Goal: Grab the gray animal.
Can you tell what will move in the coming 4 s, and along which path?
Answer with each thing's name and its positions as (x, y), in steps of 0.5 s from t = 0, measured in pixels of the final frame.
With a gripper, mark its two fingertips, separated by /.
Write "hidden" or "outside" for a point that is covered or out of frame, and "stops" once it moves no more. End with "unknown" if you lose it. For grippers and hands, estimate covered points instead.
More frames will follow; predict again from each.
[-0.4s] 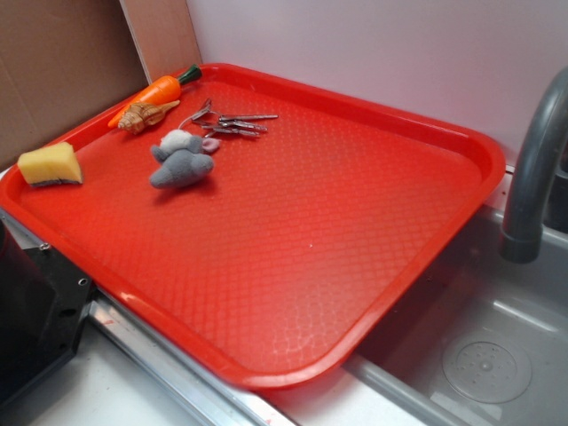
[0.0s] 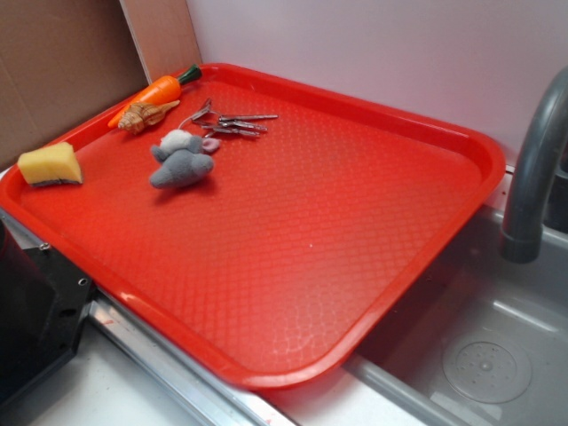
gray plush mouse: (183, 159) (183, 159) (183, 159) (183, 159) (185, 158) (193, 155) (180, 125) (128, 62) (75, 0)
robot's right gripper: outside outside outside (84, 63)/(153, 66) (126, 130)/(192, 116) (167, 171)/(229, 163) (168, 157)/(215, 151) (114, 91)/(161, 92) outside

